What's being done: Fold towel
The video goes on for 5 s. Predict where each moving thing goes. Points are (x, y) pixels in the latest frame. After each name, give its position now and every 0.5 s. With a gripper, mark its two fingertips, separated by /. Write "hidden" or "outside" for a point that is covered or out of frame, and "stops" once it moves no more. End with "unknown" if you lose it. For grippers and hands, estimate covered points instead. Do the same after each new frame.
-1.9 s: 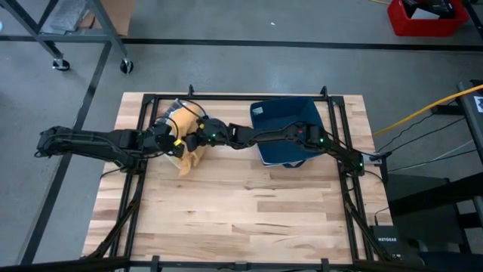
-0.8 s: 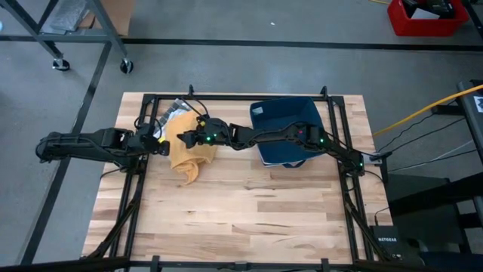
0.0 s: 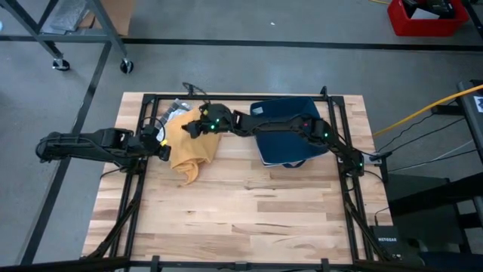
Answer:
orange towel: (192, 142) (192, 142) (193, 142) (202, 151) (213, 167) (214, 174) stops
white towel: (189, 132) (189, 132) (189, 132) (198, 139) (208, 154) (211, 161) stops
gray checked towel: (187, 127) (187, 127) (188, 127) (196, 132) (210, 146) (214, 152) stops
robot's left gripper: (167, 146)/(171, 148) (176, 140)/(180, 141) (181, 138)/(186, 139) (193, 153)/(198, 156) (204, 177)/(208, 179) (206, 169)/(209, 171) (205, 160)/(207, 162) (197, 159)/(199, 161) (186, 169)/(188, 171) (173, 171)/(181, 173) (177, 171)/(185, 171)
robot's right gripper: (181, 128)/(188, 125) (197, 108)/(205, 106) (203, 112)/(212, 111) (201, 120)/(209, 118) (209, 120)/(215, 114) (219, 134)/(224, 127) (235, 132)/(241, 125) (239, 136)/(245, 129) (236, 139)/(242, 133) (234, 142)/(240, 137) (234, 149)/(240, 142)

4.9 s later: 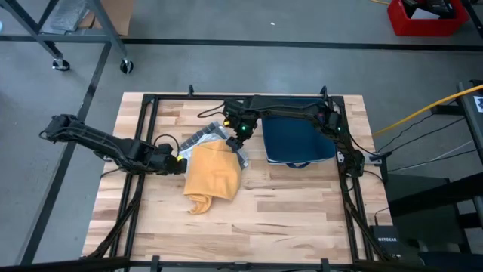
robot's left gripper: (175, 171)/(183, 171) (183, 174)/(192, 174) (180, 163)/(188, 165) (172, 142)/(179, 147) (183, 136)/(188, 143) (188, 133)/(193, 139) (190, 123)/(195, 129) (191, 130)/(196, 135) (192, 136)/(196, 141) (188, 142)/(193, 146) (188, 148)/(192, 153)
robot's right gripper: (233, 151)/(239, 145) (235, 150)/(243, 144) (227, 144)/(234, 139) (214, 150)/(223, 145) (212, 169)/(223, 164) (217, 176)/(229, 176) (216, 170)/(225, 175) (227, 187)/(235, 193) (231, 185)/(241, 190) (222, 177)/(230, 183) (221, 169)/(229, 174)

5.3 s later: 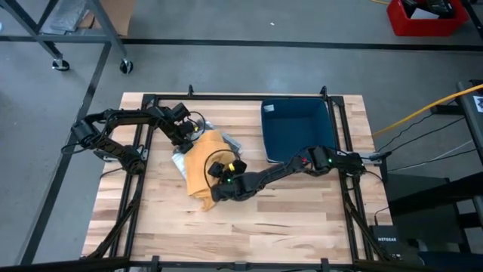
orange towel: (209, 168) (208, 165) (207, 157) (207, 148) (214, 137) (225, 125) (239, 117) (249, 109) (258, 107) (275, 115) (298, 125)
white towel: (203, 156) (202, 154) (202, 145) (202, 137) (209, 127) (219, 117) (232, 113) (241, 105) (249, 104) (267, 114) (288, 126)
gray checked towel: (208, 148) (207, 147) (207, 139) (207, 131) (214, 123) (226, 113) (239, 109) (249, 102) (255, 98) (269, 105) (289, 118)
robot's left gripper: (188, 149)/(192, 154) (190, 151)/(191, 153) (194, 150)/(194, 150) (198, 141)/(198, 142) (201, 135)/(201, 135) (211, 128)/(211, 128) (232, 127)/(232, 127) (244, 120)/(244, 120) (247, 121)/(247, 121) (263, 122)/(263, 122) (280, 136)/(280, 136)
robot's right gripper: (216, 163)/(224, 168) (215, 161)/(219, 163) (214, 158)/(216, 159) (208, 143)/(210, 144) (211, 135)/(212, 135) (225, 122)/(227, 123) (243, 117)/(245, 117) (253, 108)/(256, 108) (259, 105)/(261, 104) (271, 101)/(273, 101) (298, 120)/(300, 120)

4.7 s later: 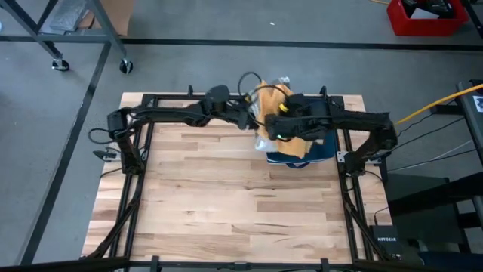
orange towel: (285, 121) (307, 128) (313, 120) (318, 119) (306, 130) (300, 132) (298, 132) (295, 130) (297, 126) (305, 116) (312, 107)
white towel: (276, 121) (296, 130) (302, 122) (306, 121) (294, 134) (288, 136) (286, 135) (283, 131) (285, 127) (294, 123) (304, 119)
gray checked towel: (278, 110) (297, 124) (304, 118) (308, 118) (293, 130) (286, 133) (284, 133) (282, 130) (284, 128) (292, 128) (301, 128)
blue fabric bin: (298, 131) (298, 131) (298, 131) (298, 131) (294, 132) (289, 132) (288, 132) (286, 131) (286, 131) (289, 132) (292, 132)
robot's left gripper: (269, 129)/(269, 129) (292, 135)/(292, 135) (300, 125)/(300, 125) (308, 119)/(308, 119) (294, 139)/(294, 139) (282, 142)/(282, 142) (281, 139)/(283, 141) (279, 131)/(281, 131) (277, 130)/(279, 130) (288, 130)/(289, 131) (304, 115)/(304, 115)
robot's right gripper: (280, 109)/(282, 109) (304, 121)/(306, 121) (308, 116)/(310, 116) (313, 110)/(315, 110) (303, 121)/(305, 121) (291, 125)/(293, 124) (288, 125)/(295, 124) (290, 122)/(299, 119) (289, 122)/(297, 119) (286, 117)/(294, 114) (297, 102)/(304, 101)

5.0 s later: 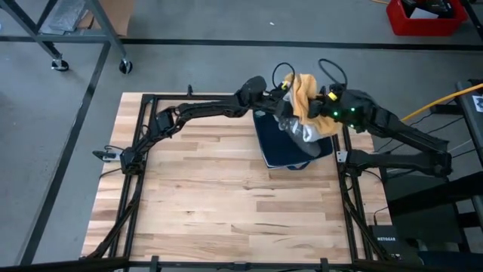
robot's left gripper: (304, 115)/(304, 115) (309, 110)/(309, 111) (305, 126)/(304, 127) (301, 125)/(301, 126) (304, 118)/(304, 120) (307, 118)/(307, 120) (307, 118)/(307, 120) stops
robot's right gripper: (297, 102)/(304, 101) (297, 100)/(303, 98) (289, 110)/(297, 108) (288, 110)/(295, 108) (293, 104)/(300, 102) (291, 101)/(298, 99) (292, 99)/(298, 97) (293, 98)/(300, 96) (300, 95)/(307, 93) (304, 95)/(311, 92) (311, 92)/(317, 89)

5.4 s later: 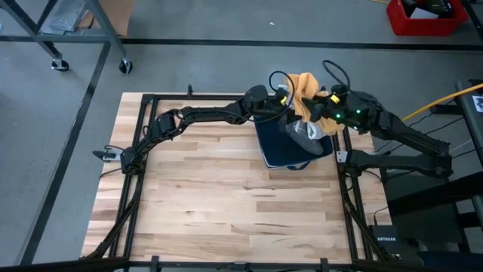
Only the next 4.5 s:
orange towel: (314, 105) (309, 120) (304, 129) (300, 130) (294, 131) (287, 135) (280, 137) (278, 136) (278, 136) (268, 138)
white towel: (307, 118) (300, 131) (295, 138) (290, 138) (286, 137) (283, 136) (280, 136) (279, 136) (279, 136) (270, 137)
gray checked towel: (303, 128) (294, 135) (288, 138) (283, 138) (280, 137) (281, 137) (280, 138) (279, 138) (279, 137) (271, 138)
blue fabric bin: (292, 132) (292, 132) (292, 132) (290, 132) (287, 132) (286, 132) (285, 131) (285, 131) (285, 132) (275, 134)
robot's left gripper: (307, 112)/(307, 115) (298, 128)/(298, 129) (283, 136)/(284, 139) (274, 127)/(278, 133) (264, 123)/(266, 128) (247, 120)/(249, 126) (239, 118)/(241, 125) stops
robot's right gripper: (301, 100)/(307, 97) (289, 119)/(295, 116) (280, 131)/(287, 127) (279, 132)/(285, 128) (278, 133)/(284, 129) (263, 147)/(269, 143) (257, 150)/(262, 145) (267, 131)/(273, 126) (284, 137)/(292, 133) (270, 151)/(277, 146)

